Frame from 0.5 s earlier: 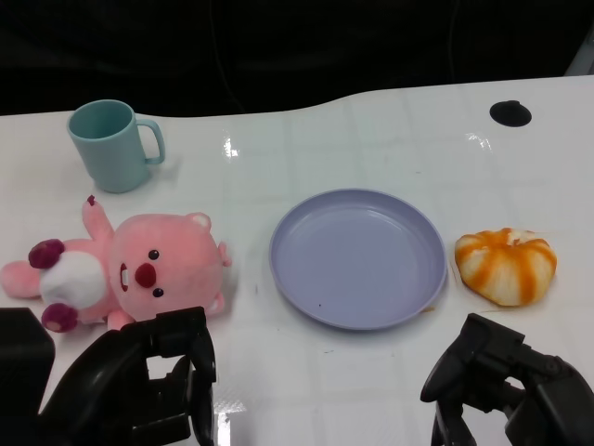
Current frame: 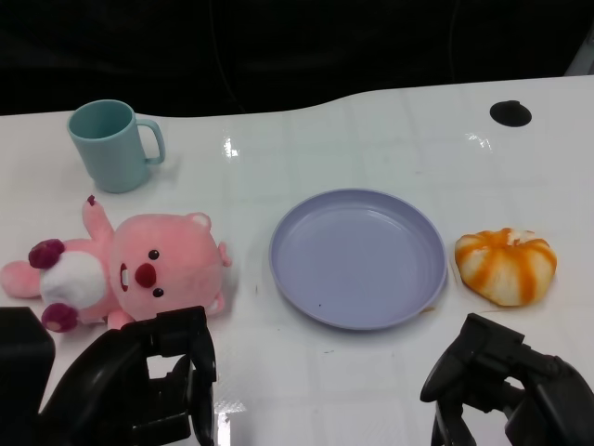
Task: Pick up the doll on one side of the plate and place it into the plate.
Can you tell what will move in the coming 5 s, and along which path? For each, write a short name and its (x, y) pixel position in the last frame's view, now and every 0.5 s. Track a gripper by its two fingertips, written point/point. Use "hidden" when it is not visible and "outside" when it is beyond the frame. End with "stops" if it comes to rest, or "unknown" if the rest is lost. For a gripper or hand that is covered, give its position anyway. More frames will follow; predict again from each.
pink plush doll: (126, 272) (126, 272) (126, 272) (126, 272) (126, 272) (126, 272) (126, 272) (126, 272) (127, 267) (129, 258) (138, 259)
left gripper: (210, 444)/(213, 380) (215, 438)/(221, 372) (220, 431)/(229, 363) (207, 384)/(214, 297) (193, 336)/(199, 230) (174, 298)/(179, 177) (128, 298)/(139, 181) (95, 305)/(109, 202) (96, 303)/(107, 228) (102, 286)/(111, 235) (116, 288)/(121, 239)

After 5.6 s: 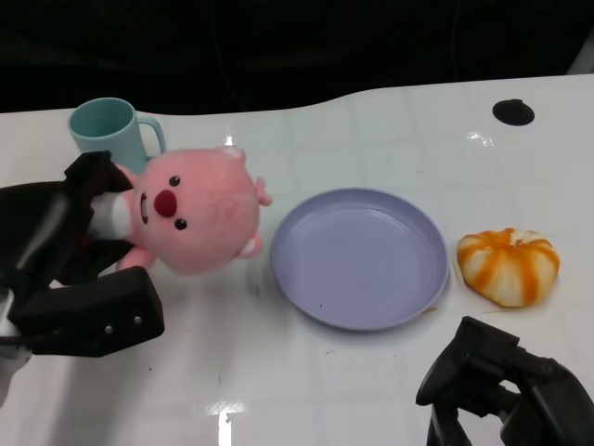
pink plush doll: (155, 214) (243, 190) (300, 203) (348, 223) (359, 229) stops
left gripper: (130, 245)/(132, 188) (218, 221)/(221, 161) (271, 227)/(275, 171) (314, 241)/(321, 190) (318, 250)/(331, 180) (308, 260)/(328, 171) (281, 280)/(306, 196) (257, 306)/(286, 231) (237, 360)/(266, 306) (209, 426)/(231, 368) (208, 438)/(218, 380)

